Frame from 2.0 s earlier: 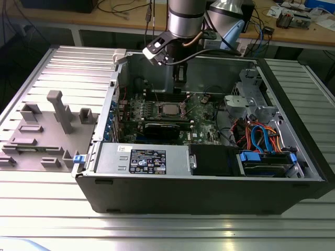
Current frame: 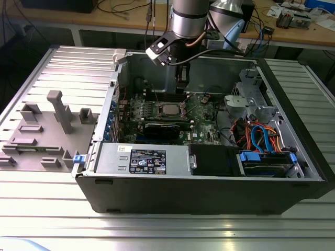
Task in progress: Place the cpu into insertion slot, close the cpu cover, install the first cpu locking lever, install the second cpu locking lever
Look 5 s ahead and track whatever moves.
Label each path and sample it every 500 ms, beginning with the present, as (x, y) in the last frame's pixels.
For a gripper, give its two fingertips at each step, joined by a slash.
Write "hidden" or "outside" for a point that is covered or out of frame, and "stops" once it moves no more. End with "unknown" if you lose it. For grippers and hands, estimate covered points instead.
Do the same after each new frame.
gripper: (179, 93)/(179, 93) (179, 93)/(179, 93) (180, 93)/(180, 93) (180, 93)/(180, 93) (181, 93)/(181, 93) (181, 93)/(181, 93) (181, 93)/(181, 93) (186, 93)/(186, 93) stops

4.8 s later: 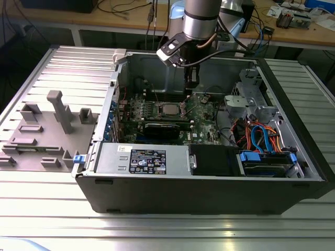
gripper: (187, 93)/(187, 93) (190, 94)/(190, 94) (194, 94)/(194, 94) (198, 95)/(198, 95) (204, 97)/(204, 97) (204, 100)/(204, 100) (201, 100)/(201, 100) stops

